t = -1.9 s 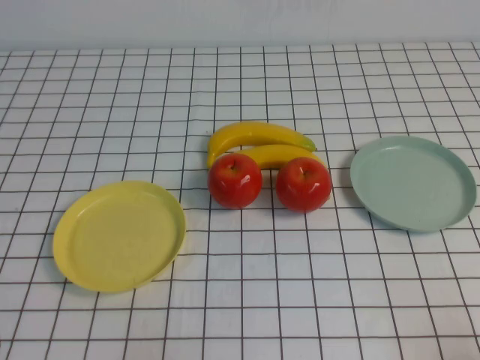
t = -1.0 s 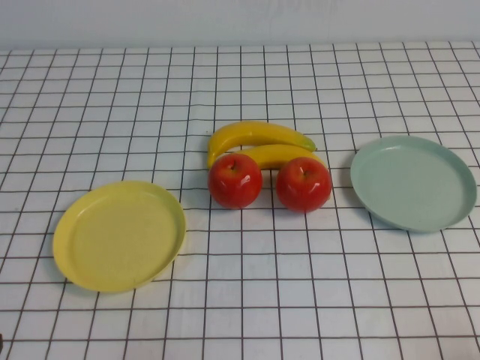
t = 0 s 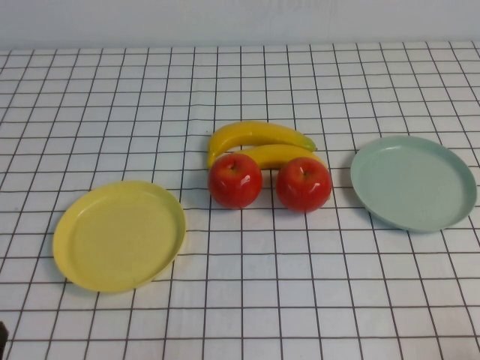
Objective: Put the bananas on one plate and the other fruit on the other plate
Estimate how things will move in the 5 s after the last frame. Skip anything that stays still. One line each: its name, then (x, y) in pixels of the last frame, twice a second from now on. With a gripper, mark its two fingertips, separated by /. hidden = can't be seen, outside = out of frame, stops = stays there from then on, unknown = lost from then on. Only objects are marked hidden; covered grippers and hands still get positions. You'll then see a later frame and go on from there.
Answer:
red apple: (235, 181) (235, 181) (235, 181) (235, 181) (235, 181) (234, 179) (227, 173) (206, 129) (115, 208) (81, 229) (88, 227)
robot's left gripper: outside outside (14, 276)/(14, 276) (80, 224)/(102, 235) (183, 153)/(228, 180) (212, 151)/(251, 175) (214, 159)/(251, 182) (188, 116)/(225, 136) (89, 198)/(133, 209) (60, 216)/(105, 225) (71, 211)/(122, 220)

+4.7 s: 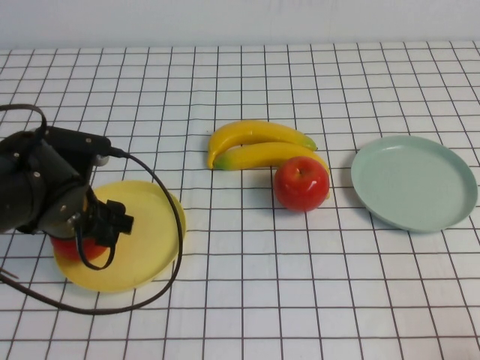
red apple: (81, 230) (93, 225) (104, 220) (102, 223) (103, 223) (103, 223) (103, 223) (100, 223) (98, 224) (95, 225) (92, 225)
red apple: (301, 184) (301, 184) (301, 184) (301, 184) (301, 183) (299, 181) (293, 178) (236, 193) (179, 208) (156, 214) (157, 214)
robot's left gripper: (60, 222)/(104, 230) (68, 207)/(120, 216) (129, 134)/(181, 147) (252, 145)/(289, 171) (286, 152)/(320, 178) (288, 162)/(321, 189) (281, 161)/(311, 184) (221, 113)/(256, 135) (145, 175)/(184, 193) (129, 199)/(175, 215) (100, 140)/(153, 158)

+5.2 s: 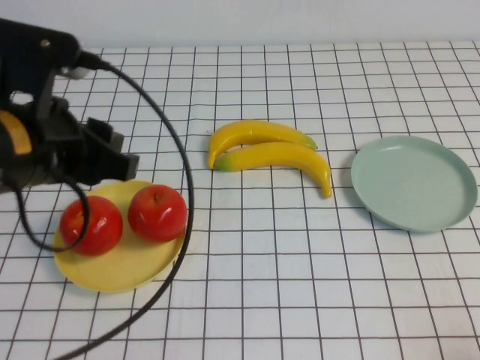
robot's left gripper: (90, 139)/(114, 145) (36, 250)/(37, 250) outside outside outside stops
robot's right gripper: outside outside outside outside outside outside outside outside outside (454, 208)/(454, 208) (321, 187)/(334, 152)

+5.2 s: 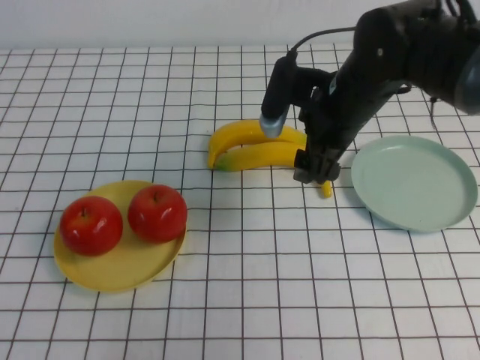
yellow banana: (279, 160) (279, 160) (280, 164) (284, 176) (369, 160) (434, 160) (439, 169) (435, 177) (437, 182) (437, 183) (435, 176)
yellow banana: (257, 137) (257, 137) (257, 137) (257, 137) (257, 137) (257, 137) (257, 137) (258, 138) (259, 143) (259, 134) (257, 107)
robot's right gripper: (302, 175)/(313, 136) (279, 170)/(289, 137) (279, 174)/(286, 149) (284, 179)/(290, 161) (361, 160)/(377, 148) (441, 175)/(463, 170) (431, 159)/(467, 151) (328, 127)/(353, 103) (293, 153)/(313, 129) (295, 146)/(311, 128) (298, 130)/(309, 120)

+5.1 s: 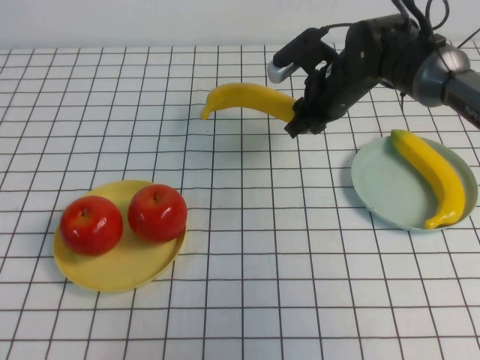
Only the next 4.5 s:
yellow banana: (257, 101) (335, 130) (407, 151) (399, 160) (392, 169) stops
robot's right gripper: (301, 128)/(313, 118) (364, 169)/(383, 166) (423, 206)/(444, 209) (401, 199)/(432, 204) (442, 113)/(442, 113) outside outside outside outside outside

